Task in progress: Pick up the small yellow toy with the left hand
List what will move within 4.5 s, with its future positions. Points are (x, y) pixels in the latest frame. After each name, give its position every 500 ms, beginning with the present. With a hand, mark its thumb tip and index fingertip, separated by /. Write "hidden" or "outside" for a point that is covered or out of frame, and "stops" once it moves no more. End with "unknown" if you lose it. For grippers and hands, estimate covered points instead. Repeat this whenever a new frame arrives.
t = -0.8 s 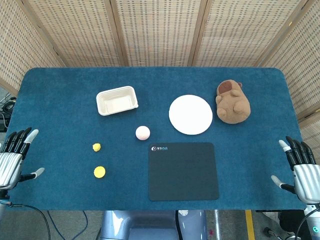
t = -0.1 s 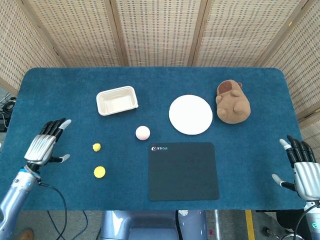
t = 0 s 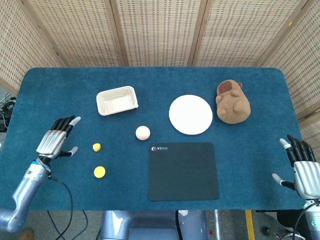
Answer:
small yellow toy: (97, 147) (97, 147) (97, 147) (97, 147) (95, 147) (94, 143) (96, 159) (97, 171) (98, 172) (99, 173)
left robot hand: (77, 148)/(79, 118) (87, 148)/(91, 133) (93, 150)/(97, 140) (95, 151)/(100, 141) (96, 151)/(100, 143) (95, 148)/(99, 139) (95, 164)/(101, 155) (96, 176)/(103, 167) (97, 177)/(106, 166) (98, 178)/(109, 165)

